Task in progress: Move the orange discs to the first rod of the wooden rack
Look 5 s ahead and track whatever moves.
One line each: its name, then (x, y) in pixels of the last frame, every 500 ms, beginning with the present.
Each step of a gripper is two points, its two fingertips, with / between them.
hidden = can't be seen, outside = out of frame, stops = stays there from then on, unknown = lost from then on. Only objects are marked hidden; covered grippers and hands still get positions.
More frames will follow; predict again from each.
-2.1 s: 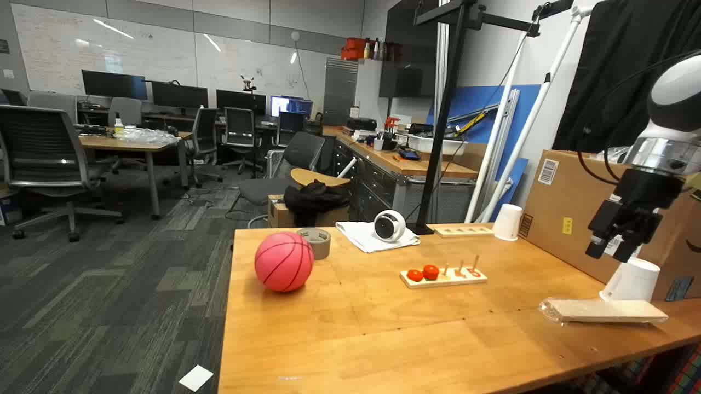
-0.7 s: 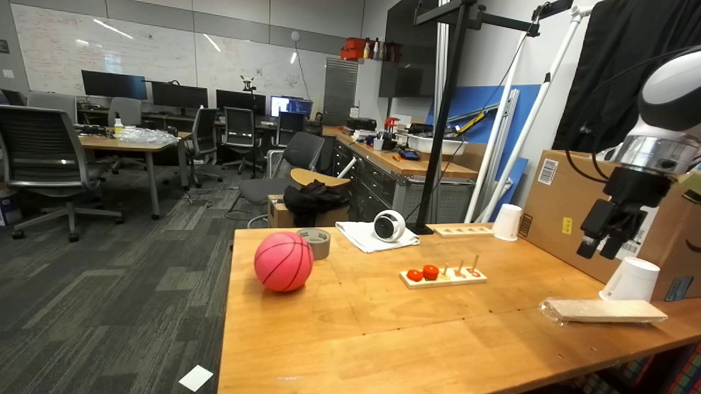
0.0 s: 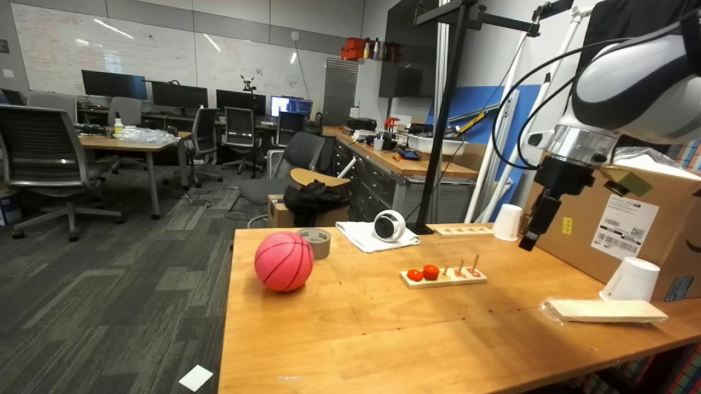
gripper: (528, 236)/(525, 248) (494, 223)/(507, 239) (492, 222)/(510, 239) (487, 221)/(509, 239) (466, 217)/(496, 235) (431, 213)/(459, 230) (417, 229)/(448, 243) (409, 228)/(439, 243) (419, 245)/(449, 259) (420, 261)/(451, 275) (415, 248)/(443, 265)

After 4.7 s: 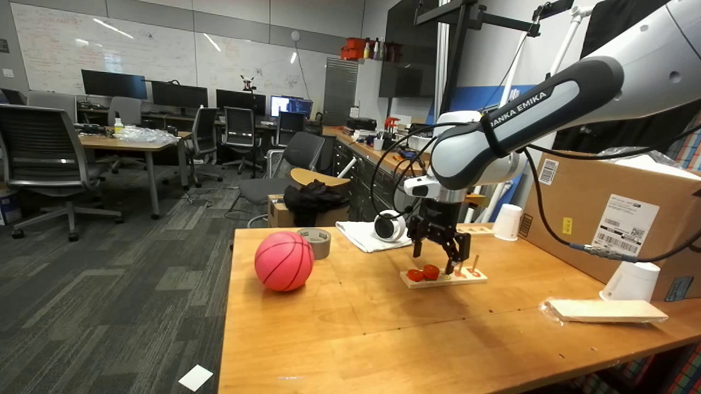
orange disc: (430, 269) (430, 269) (430, 269) (430, 269) (430, 269) (430, 269) (434, 267) (443, 254) (465, 245) (476, 247) (480, 249)
gripper: (418, 257)/(448, 272) (418, 251)/(446, 267) (421, 259)/(451, 274) (418, 259)/(448, 274) (420, 263)/(444, 275) (425, 268)/(439, 275) (428, 267)/(441, 274) (435, 251)/(448, 259) (460, 243)/(473, 249) (471, 245)/(484, 251) (475, 248)/(488, 255)

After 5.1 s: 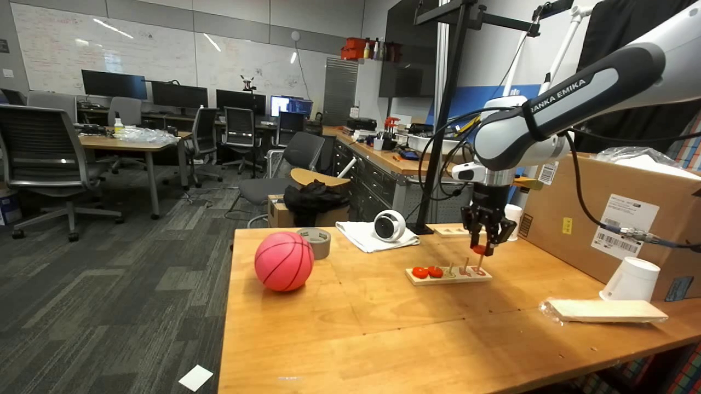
gripper: (475, 248)/(488, 255) (478, 247)/(491, 253) (477, 251)/(490, 257) (476, 251)/(489, 257) (482, 251)/(495, 257) (486, 251)/(498, 257) (487, 250)/(500, 257) (489, 248)/(501, 255) (482, 249)/(494, 256) (482, 250)/(494, 257) (487, 246)/(499, 253)

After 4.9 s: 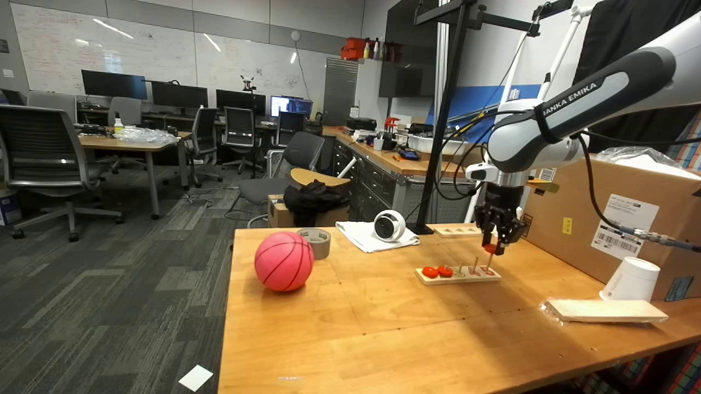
orange disc: (492, 248) (493, 250) (493, 252) (493, 253) (493, 253) (493, 253) (493, 255) (493, 256) (490, 266) stops
gripper: (487, 247)/(498, 254) (487, 249)/(499, 256) (488, 251)/(500, 258) (487, 250)/(499, 257) (487, 250)/(499, 257) (487, 250)/(499, 257) (487, 251)/(499, 258) (488, 253)/(500, 260) (478, 234)/(498, 247) (429, 209)/(456, 227) (424, 231)/(452, 249)

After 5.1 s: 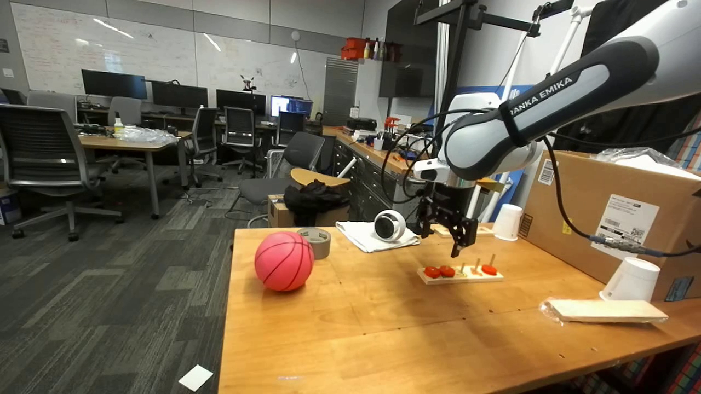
gripper: (425, 237)/(453, 255) (431, 253)/(459, 270) (443, 255)/(470, 272) (442, 253)/(469, 270) (439, 257)/(463, 274) (438, 258)/(462, 275) (436, 258)/(460, 275) (435, 260)/(459, 277) (439, 267)/(451, 276) (439, 268)/(449, 276) (438, 258)/(449, 266)

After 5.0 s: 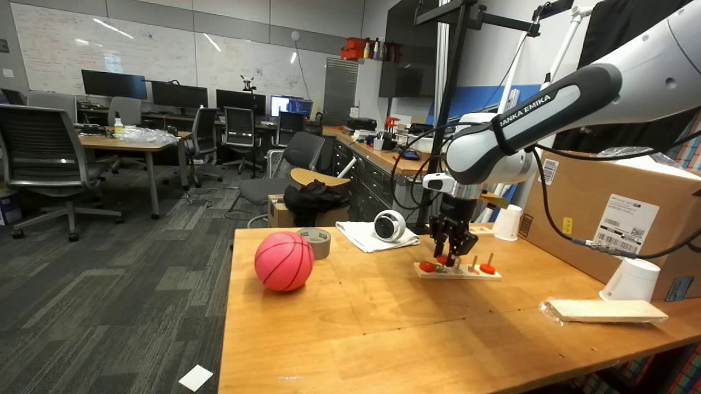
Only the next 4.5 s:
orange disc: (444, 259) (456, 251) (468, 242) (477, 243) (484, 246) (490, 250) (492, 252) (491, 255) (490, 264) (490, 266)
gripper: (438, 258)/(449, 266) (447, 246)/(458, 254) (464, 240)/(475, 247) (472, 242)/(484, 248) (481, 245)/(492, 252) (486, 249)/(497, 255) (486, 250)/(498, 257) (487, 250)/(498, 257) (487, 252)/(499, 259) (455, 217)/(477, 234)

